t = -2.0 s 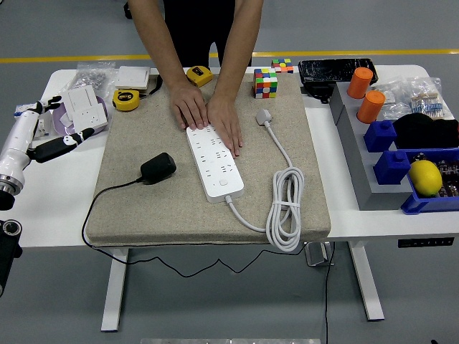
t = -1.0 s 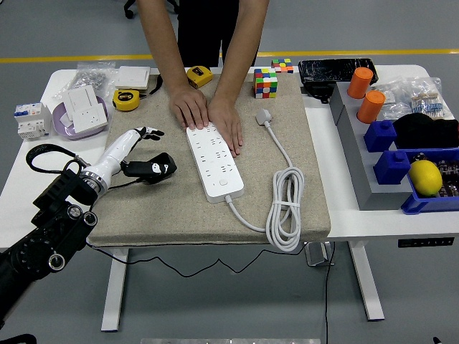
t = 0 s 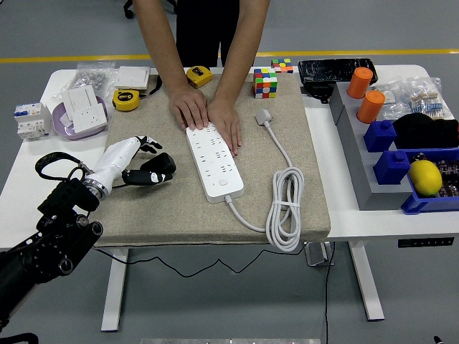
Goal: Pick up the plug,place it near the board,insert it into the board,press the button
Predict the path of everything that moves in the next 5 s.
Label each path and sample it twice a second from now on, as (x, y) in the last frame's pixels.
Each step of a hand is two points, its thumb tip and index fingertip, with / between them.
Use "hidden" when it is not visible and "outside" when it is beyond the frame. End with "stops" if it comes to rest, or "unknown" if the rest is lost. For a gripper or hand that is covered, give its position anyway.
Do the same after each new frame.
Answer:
black power adapter plug: (158, 168) (159, 168) (158, 166) (158, 162) (178, 139) (192, 145) (193, 153) (189, 153) (189, 153) (191, 156) (190, 156)
left robot hand: (172, 177)/(161, 148) (170, 180)/(160, 155) (164, 178)/(158, 154) (166, 173)/(158, 150) (185, 151)/(177, 125) (199, 157)/(194, 132) (199, 165)/(195, 140) (195, 164)/(191, 140) (195, 164)/(191, 140) (196, 168)/(193, 143) (196, 168)/(193, 143)

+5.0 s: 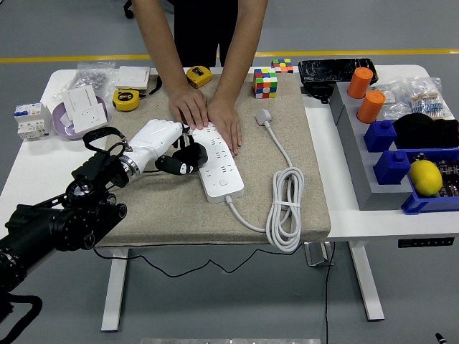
left robot hand: (196, 168)/(193, 143) (194, 172)/(193, 147) (197, 173)/(198, 143) (203, 165)/(199, 129) (175, 126)/(171, 106) (168, 143)/(166, 132) (188, 166)/(182, 149) (195, 166)/(188, 150) (202, 163)/(194, 149) (211, 167)/(203, 148) (219, 174)/(213, 151)

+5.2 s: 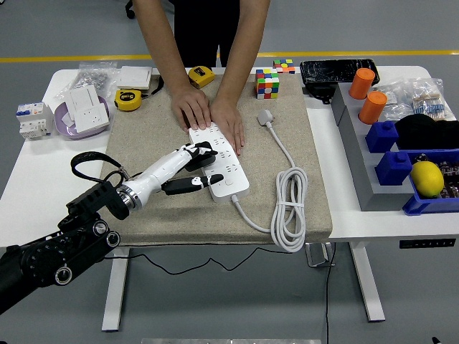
left robot hand: (222, 176)/(217, 153) (228, 178)/(221, 152) (240, 172)/(233, 143) (242, 178)/(239, 148) (214, 203)/(226, 181) (211, 203)/(226, 178) (215, 198)/(230, 178) (215, 199)/(228, 184) (215, 195)/(228, 180) (211, 197)/(225, 182) (215, 192)/(229, 176)

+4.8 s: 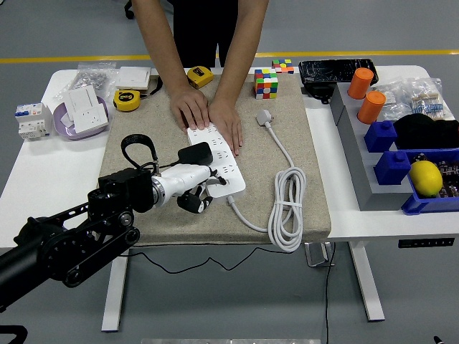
left robot hand: (211, 199)/(225, 183) (222, 183)/(235, 166) (244, 183)/(242, 132) (224, 191)/(237, 150) (214, 201)/(229, 176) (212, 204)/(227, 180) (210, 207)/(227, 183) (217, 199)/(233, 172) (238, 155)/(245, 118) (218, 138)/(208, 100) (204, 171)/(205, 129)

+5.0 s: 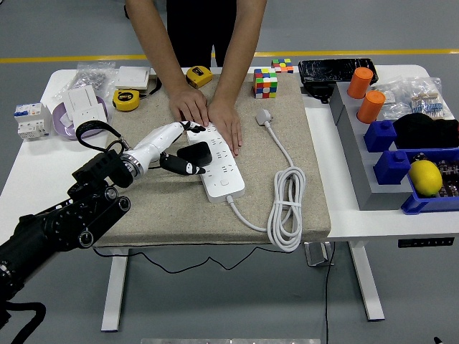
black power adapter plug: (195, 156) (195, 156) (195, 156) (194, 155) (191, 150) (173, 155) (161, 161) (159, 167) stops
left robot hand: (204, 171)/(205, 129) (202, 173)/(204, 140) (198, 169)/(197, 143) (197, 167)/(195, 143) (195, 161)/(189, 139) (179, 166)/(171, 143) (169, 169)/(160, 147) (167, 156)/(156, 136) (129, 112)/(121, 100) (45, 112)/(56, 101) (14, 149)/(31, 108)
human hand on the left: (204, 106)/(207, 125) (204, 106)/(207, 125) (204, 106)/(207, 125) (204, 106)/(207, 125) (204, 106)/(207, 125) (204, 106)/(207, 125) (200, 94)/(202, 112) (186, 47)/(184, 56) outside outside outside
human hand on the right: (212, 124)/(232, 152) (212, 124)/(232, 152) (212, 124)/(232, 152) (212, 124)/(232, 152) (212, 124)/(232, 152) (212, 124)/(232, 152) (207, 123)/(233, 150) (204, 98)/(245, 117) (270, 14)/(271, 19) outside outside

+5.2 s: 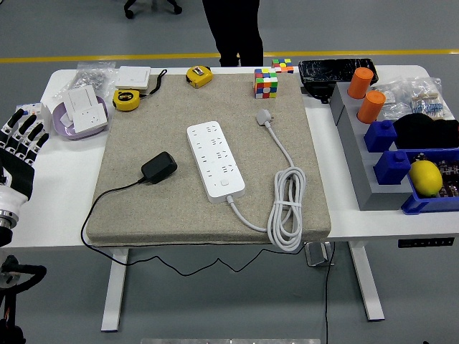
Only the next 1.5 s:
robot's left hand: (14, 119) (23, 124) stops

